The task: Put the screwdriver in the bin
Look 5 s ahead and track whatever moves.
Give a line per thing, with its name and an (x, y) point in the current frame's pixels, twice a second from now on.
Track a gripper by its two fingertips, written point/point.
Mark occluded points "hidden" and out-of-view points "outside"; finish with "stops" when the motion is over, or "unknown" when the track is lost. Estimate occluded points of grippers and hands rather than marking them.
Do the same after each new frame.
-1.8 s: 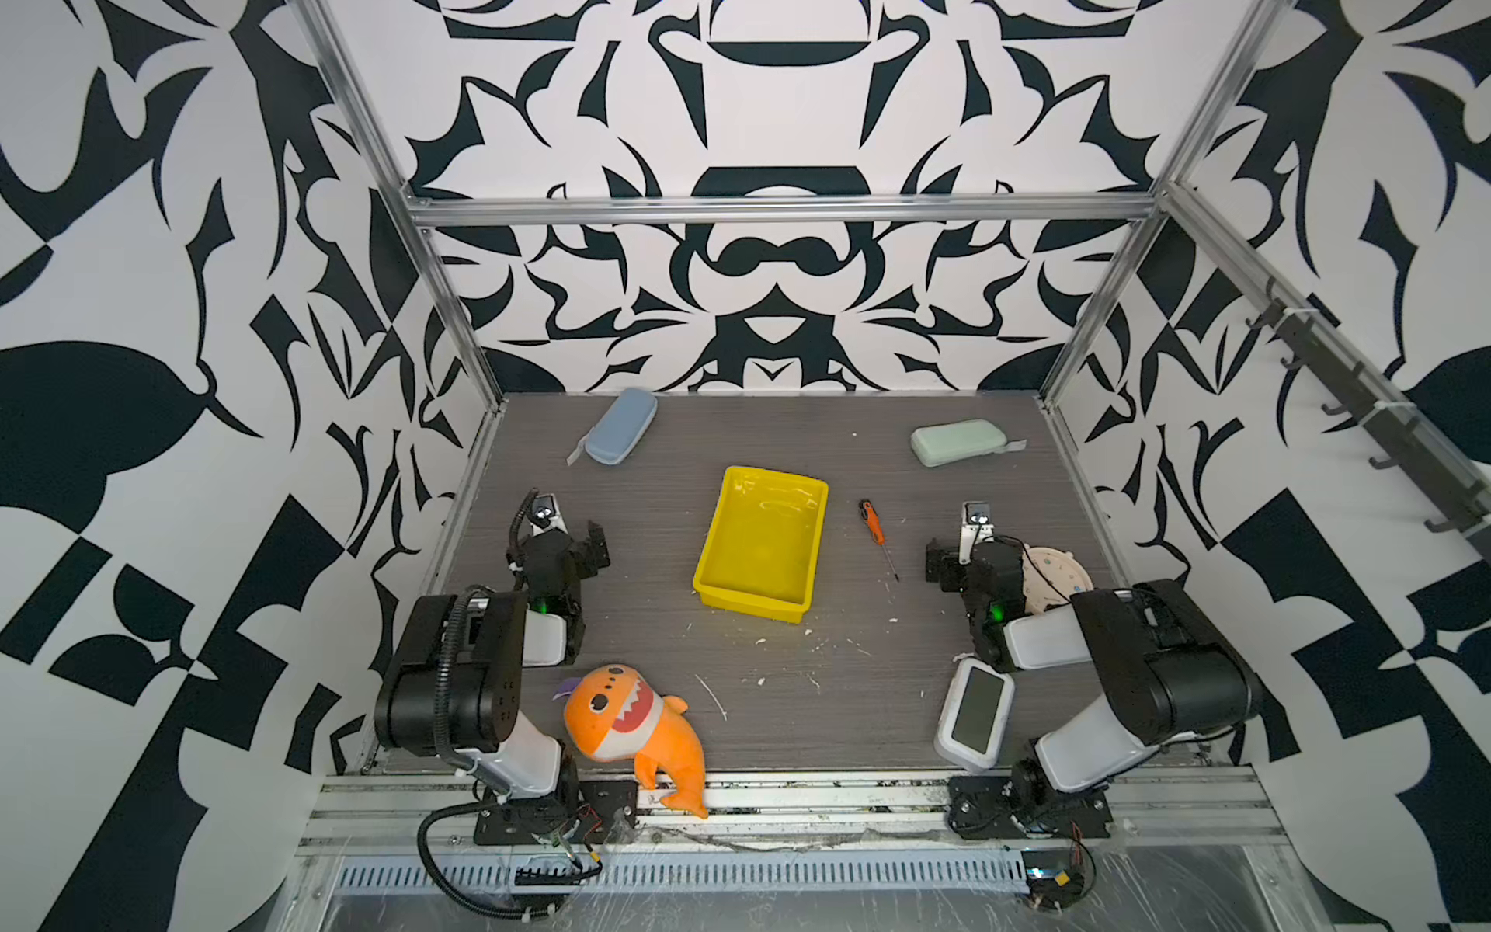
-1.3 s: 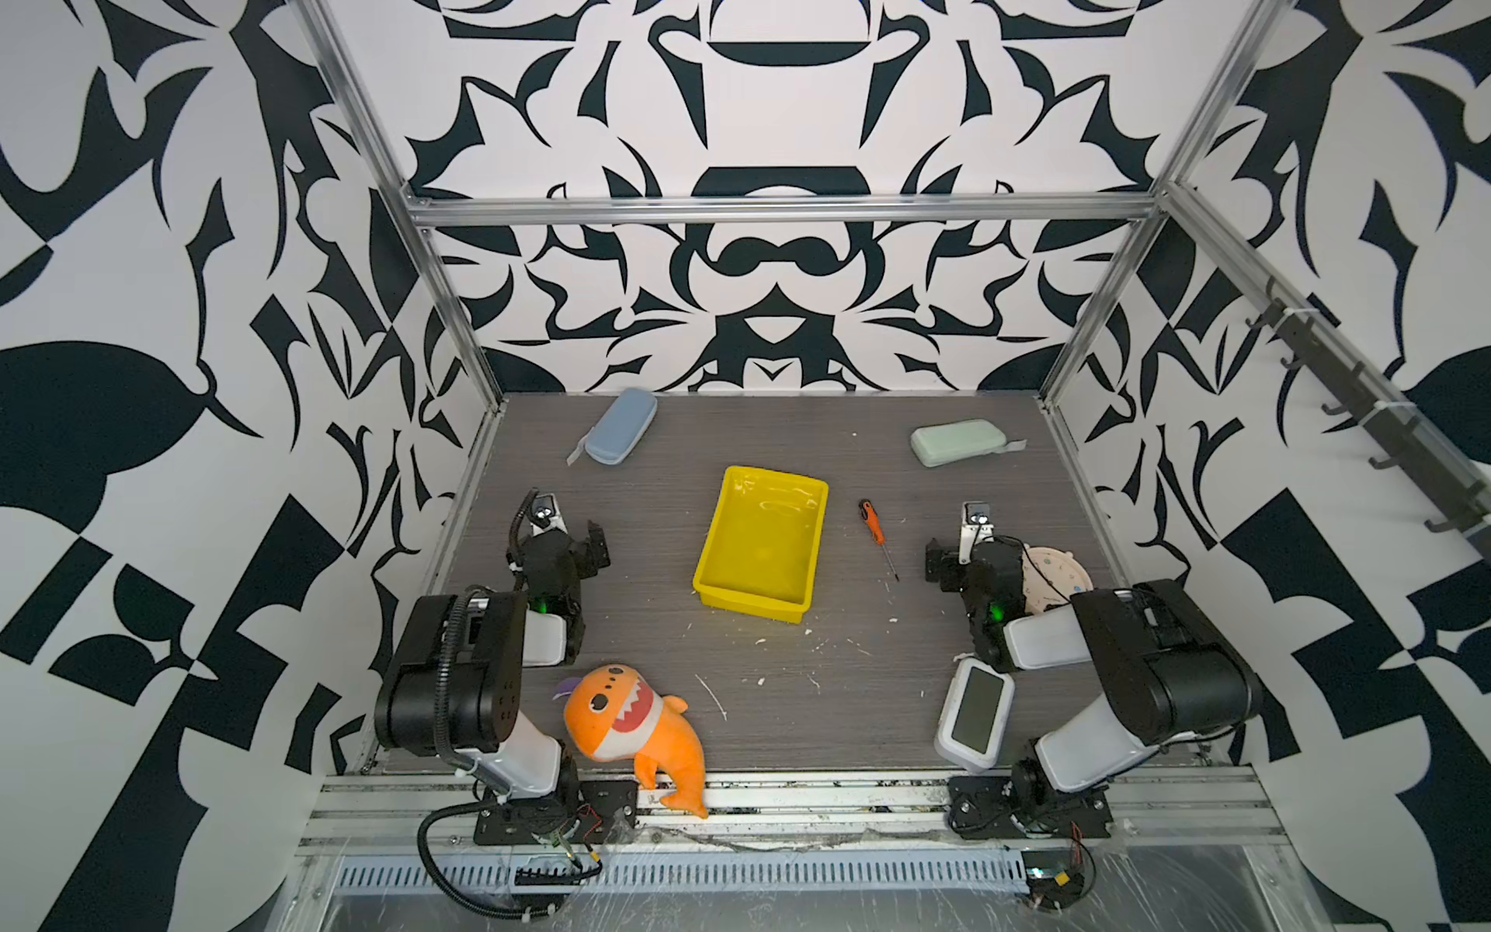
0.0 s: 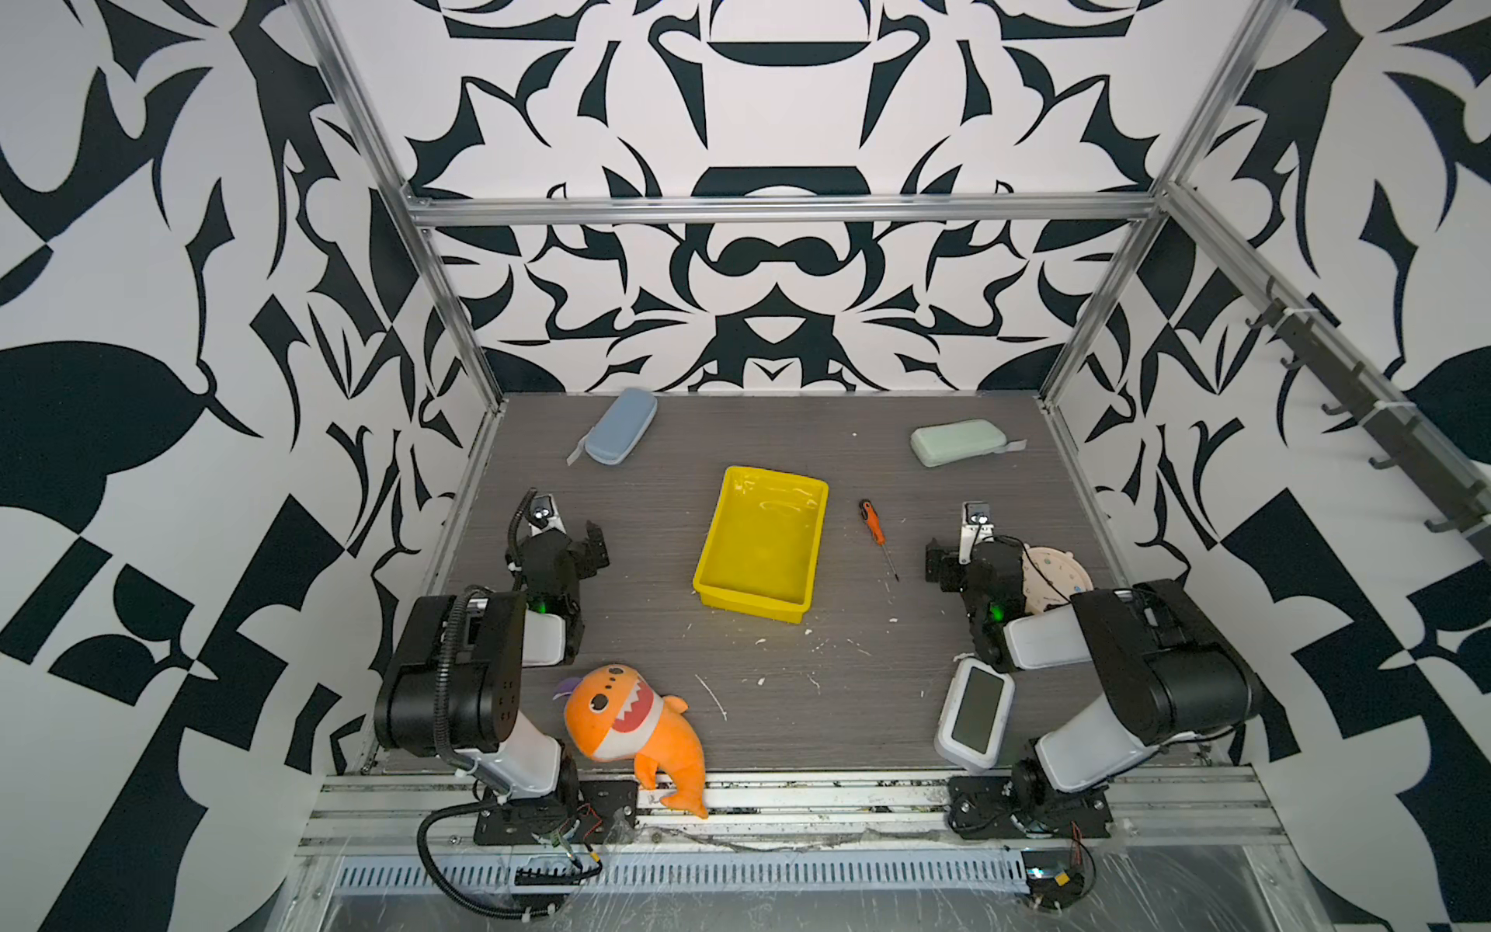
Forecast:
left gripper: (589, 522)/(599, 531) (576, 455)/(587, 466) (585, 441)/(599, 453) (609, 493)/(628, 508) (607, 536)/(630, 554) (611, 580)/(632, 601) (615, 571)/(634, 591) (609, 570)/(631, 599) (591, 576)/(614, 603) stops
right gripper: (929, 548)/(939, 541) (954, 514)/(967, 494) (959, 524)/(975, 497) (939, 569)/(959, 542) (921, 565)/(943, 535) (891, 549)/(911, 522) (858, 519)/(883, 515) (863, 527)/(883, 525) (868, 525)/(885, 527) (752, 506)/(768, 510) (724, 508)/(741, 513)

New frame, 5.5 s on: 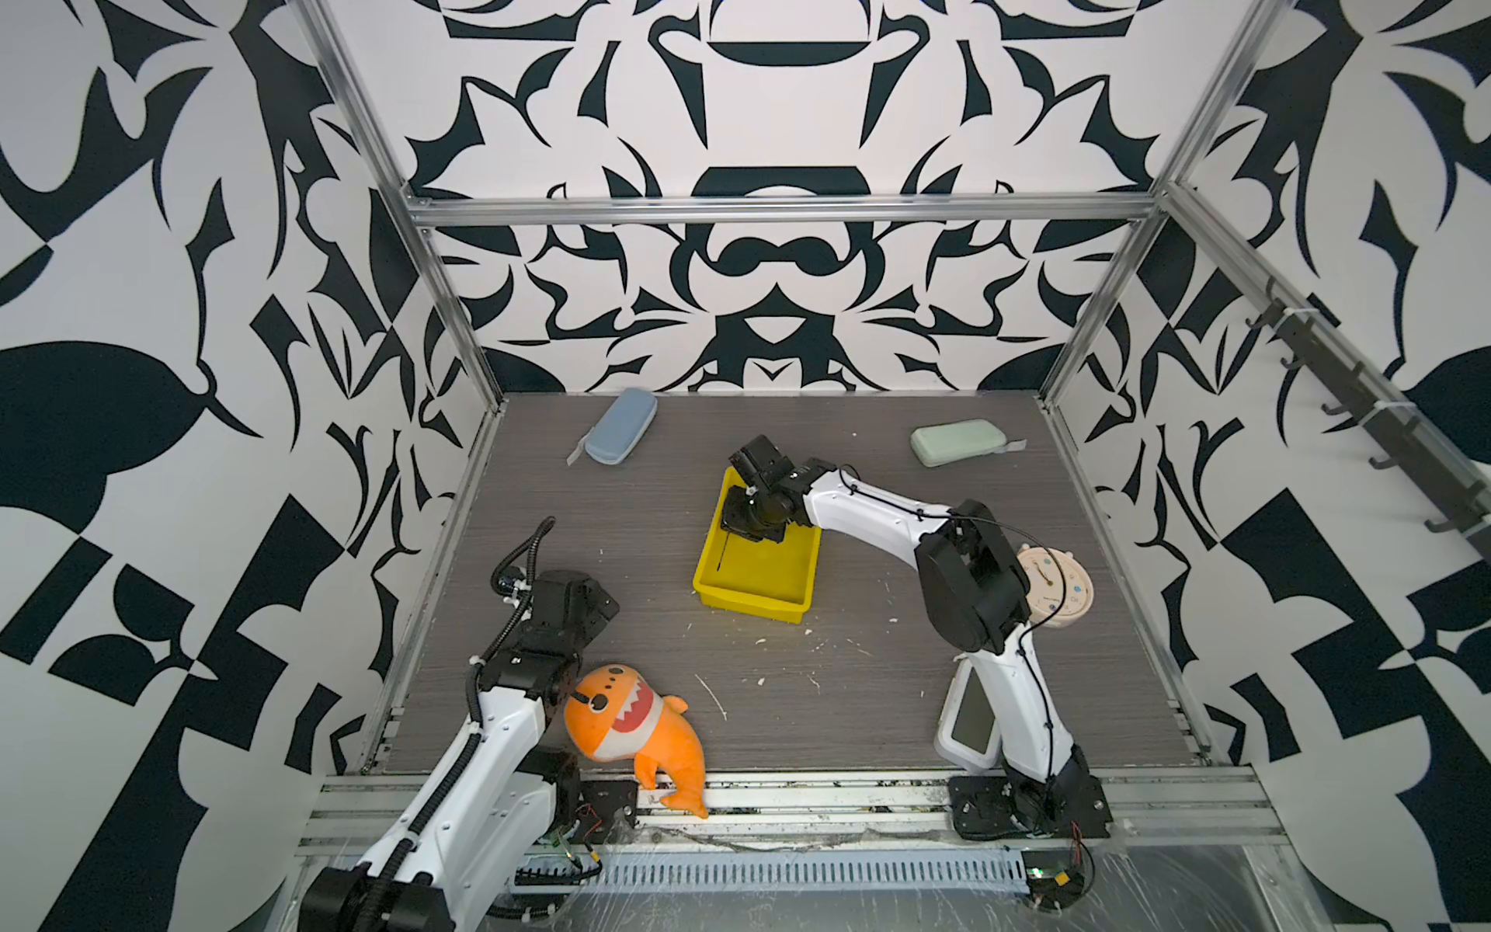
left gripper: (594, 580)/(617, 608) (594, 576)/(620, 606) (594, 576)/(620, 606) (594, 576)/(620, 606) (594, 576)/(621, 606) (593, 573)/(621, 603) (593, 573)/(621, 603) (596, 576)/(622, 606) (597, 575)/(620, 604) (587, 552)/(611, 582) (583, 520)/(603, 548)
right gripper: (727, 517)/(743, 522) (729, 521)/(745, 525) (729, 528)/(749, 530) (731, 522)/(754, 525) (834, 514)/(848, 495) (885, 515)/(895, 494) (910, 517)/(920, 503) (941, 520)/(953, 507) (947, 537)/(958, 525) (940, 542)/(949, 530) (926, 549)/(936, 538)

